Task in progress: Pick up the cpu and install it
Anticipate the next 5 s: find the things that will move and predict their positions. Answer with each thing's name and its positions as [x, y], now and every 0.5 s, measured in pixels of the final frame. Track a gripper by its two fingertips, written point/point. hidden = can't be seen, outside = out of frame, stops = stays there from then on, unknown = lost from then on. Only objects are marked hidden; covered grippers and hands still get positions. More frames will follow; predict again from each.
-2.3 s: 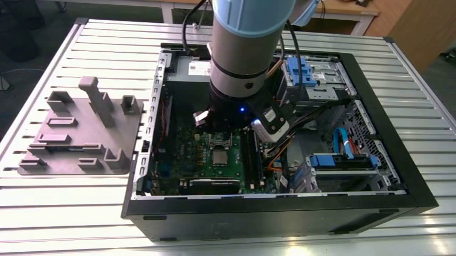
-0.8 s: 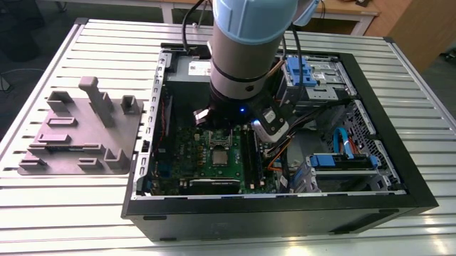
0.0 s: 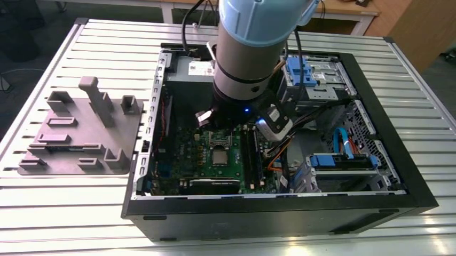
gripper: [229, 134]/[229, 134] [233, 134]/[232, 134] [233, 134]/[233, 134] [233, 134]/[233, 134] [233, 134]/[233, 134] [234, 134]/[234, 134] [235, 135]/[235, 135] [235, 135]/[235, 135] [238, 135]/[237, 135] [240, 133]/[240, 133] [243, 131]/[243, 131]

